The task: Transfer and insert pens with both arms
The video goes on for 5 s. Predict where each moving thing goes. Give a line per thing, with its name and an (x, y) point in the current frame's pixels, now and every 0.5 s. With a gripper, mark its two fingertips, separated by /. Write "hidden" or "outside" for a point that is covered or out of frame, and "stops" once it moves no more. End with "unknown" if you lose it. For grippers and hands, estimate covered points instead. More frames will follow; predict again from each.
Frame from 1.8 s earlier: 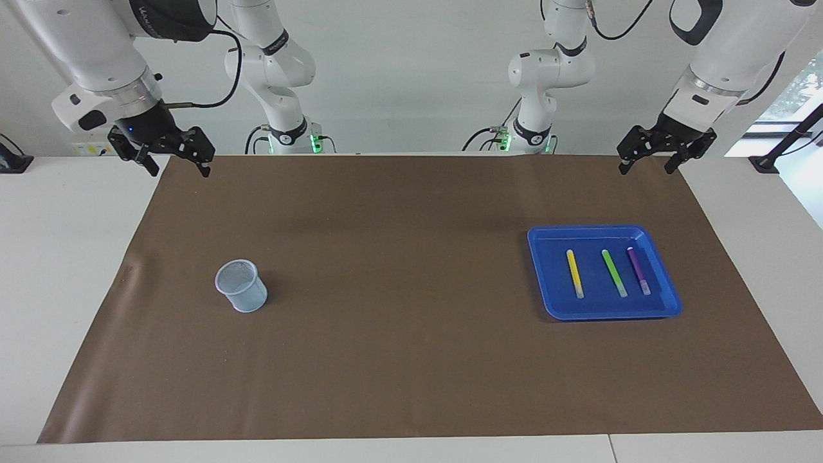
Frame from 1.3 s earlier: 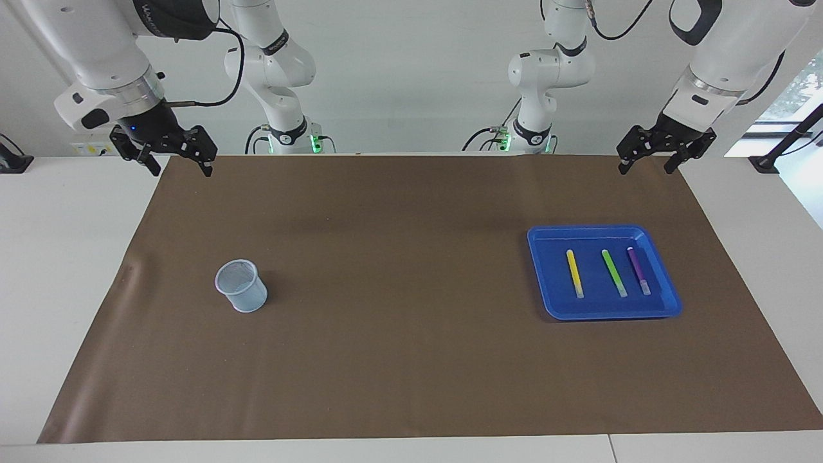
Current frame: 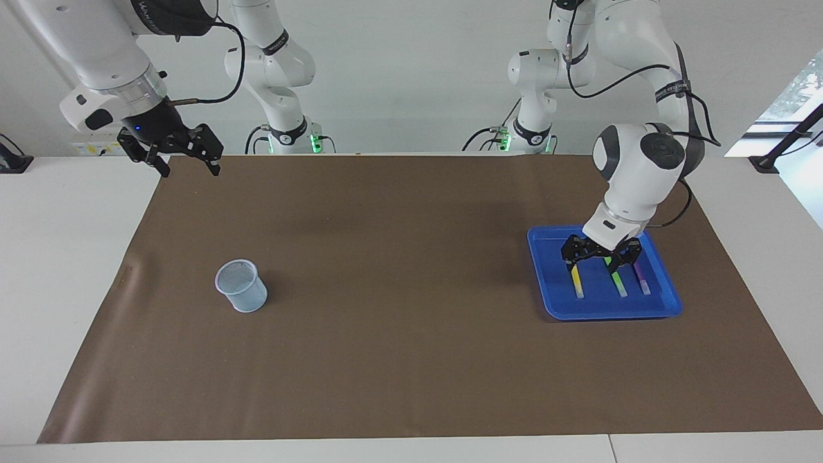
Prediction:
yellow pen: (575, 274) (575, 274) (578, 274) (582, 271) (587, 254) (554, 239) (483, 232) (439, 222) (414, 212) (392, 203) (392, 203)
robot's left gripper: (571, 269)/(609, 271) (566, 284)/(601, 287) (572, 289)/(592, 291) (580, 289)/(587, 289) (597, 265)/(604, 265) (566, 255)/(571, 252) (499, 248)/(500, 242) (444, 230)/(444, 224) (413, 218)/(413, 212) stops
robot's right gripper: (168, 173)/(215, 172) (192, 176)/(237, 171) (235, 179)/(273, 168) (254, 178)/(286, 165) (267, 174)/(295, 161) (280, 172)/(305, 159) (298, 179)/(321, 165) (338, 193)/(358, 178) (357, 198)/(376, 184) (370, 197)/(386, 187) (376, 197)/(384, 192)

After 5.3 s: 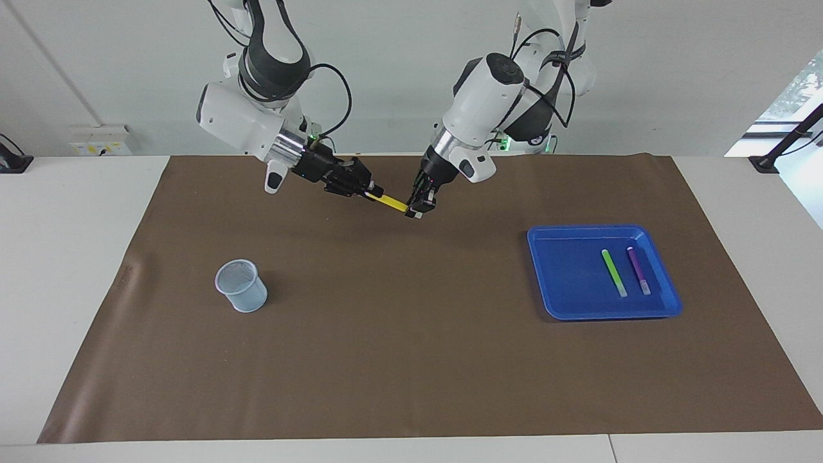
yellow pen: (392, 203) (393, 203) (391, 206) (325, 215) (235, 226) (229, 247) (236, 269) (240, 278) stops
green pen: (613, 273) (613, 273) (613, 273) (613, 273) (613, 273) (613, 273) (613, 273) (613, 271) (612, 268) (602, 247) (545, 238)
robot's left gripper: (409, 216)/(409, 210) (408, 216)/(408, 211) (410, 222)/(412, 205) (454, 242)/(471, 222) (527, 251)/(556, 245) (589, 252)/(624, 251) (606, 272)/(641, 271) (601, 282)/(629, 280) (612, 281)/(618, 281) (607, 255)/(613, 254) (552, 248)/(555, 244)
robot's right gripper: (377, 197)/(382, 194) (377, 197)/(381, 195) (373, 199)/(377, 196) (309, 205)/(316, 203) (216, 218)/(225, 215) (213, 240)/(222, 237) (220, 249)/(229, 246) (211, 252)/(239, 242) (258, 247)/(284, 235) (301, 233)/(324, 220) (336, 220)/(355, 207)

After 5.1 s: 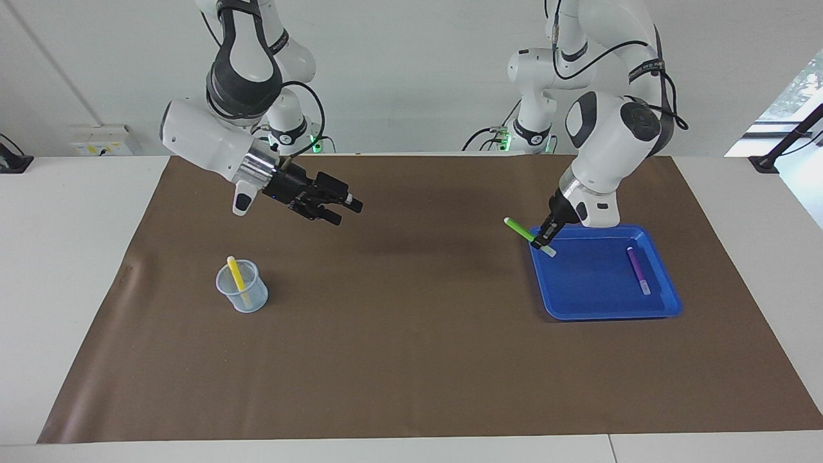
green pen: (530, 237) (472, 235) (440, 234) (430, 230) (427, 229) (427, 229) (428, 229) (372, 225) (307, 220) (242, 242) (235, 263)
robot's left gripper: (537, 247)/(539, 243) (480, 245)/(480, 240) (446, 241)/(445, 236) (441, 240)/(440, 235) (436, 238)/(435, 233) (437, 238)/(436, 233) (436, 239)/(435, 232) (445, 246)/(451, 224) (513, 260)/(536, 248) (593, 257)/(627, 258) (618, 265)/(652, 269)
robot's right gripper: (341, 221)/(361, 209) (381, 223)/(401, 211) (397, 220)/(418, 209) (404, 219)/(418, 213) (405, 220)/(416, 215) (406, 222)/(410, 220) (406, 222)/(410, 220) (384, 225)/(389, 222) (292, 213)/(299, 210) (220, 232)/(229, 229) (219, 250)/(227, 246)

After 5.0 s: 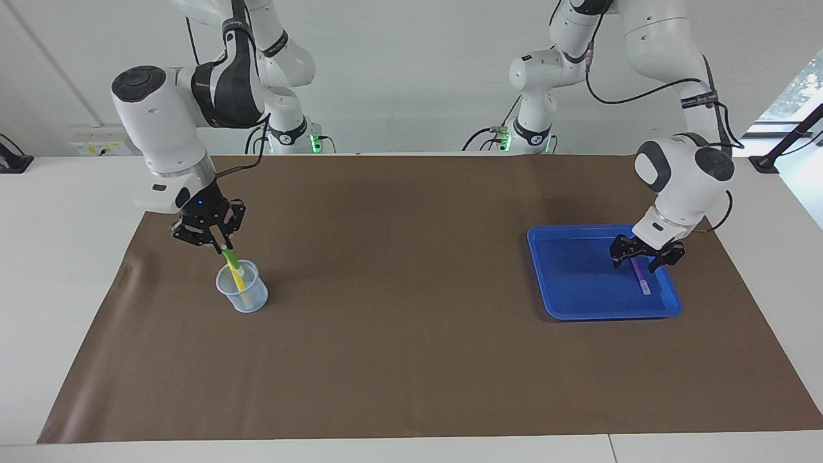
green pen: (235, 265) (246, 274) (241, 289) stops
purple pen: (638, 270) (638, 270) (633, 270) (627, 260) (583, 245) (527, 238) (479, 235) (451, 232) (443, 229) stops
robot's left gripper: (617, 266)/(651, 271) (624, 273)/(654, 275) (631, 276)/(637, 276) (629, 267)/(635, 266) (587, 250)/(591, 247) (525, 245)/(528, 241) (481, 243)/(481, 238) (457, 240)/(456, 235) (447, 236)/(447, 231) stops
robot's right gripper: (220, 251)/(229, 247) (222, 254)/(237, 248) (215, 255)/(244, 243) (273, 243)/(299, 229) (329, 230)/(354, 218) (359, 227)/(379, 218) (404, 219)/(423, 211) (415, 213)/(433, 207) (416, 216)/(430, 211) (418, 217)/(427, 214) (419, 217)/(424, 216)

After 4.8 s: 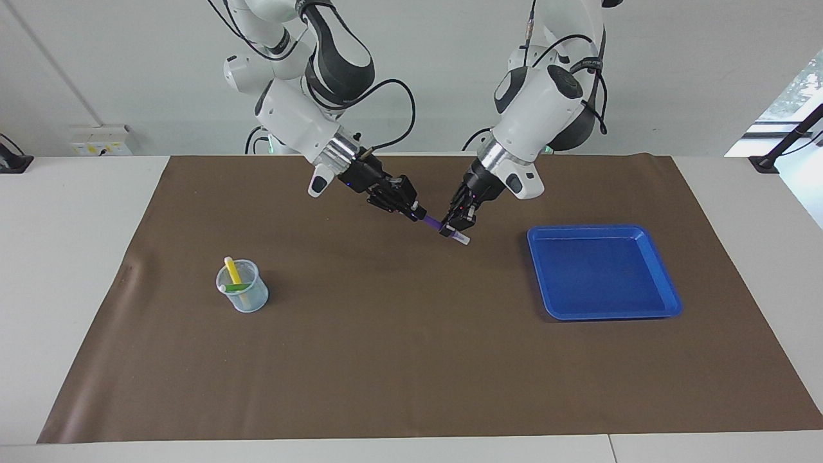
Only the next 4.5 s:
purple pen: (440, 228) (439, 228) (404, 235) (290, 240) (226, 251) (231, 266) (237, 277) (242, 286) stops
robot's left gripper: (444, 234)/(444, 229) (443, 235)/(444, 229) (457, 246)/(464, 224) (533, 261)/(551, 246) (589, 249)/(621, 244) (623, 201)/(662, 199) (623, 158)/(666, 158) stops
robot's right gripper: (418, 218)/(424, 216) (419, 217)/(424, 216) (388, 225)/(393, 223) (266, 223)/(275, 219) (208, 244)/(217, 240) (225, 250)/(233, 246) (208, 248)/(240, 234) (174, 191)/(224, 176) (155, 171)/(205, 161) (157, 170)/(207, 165)

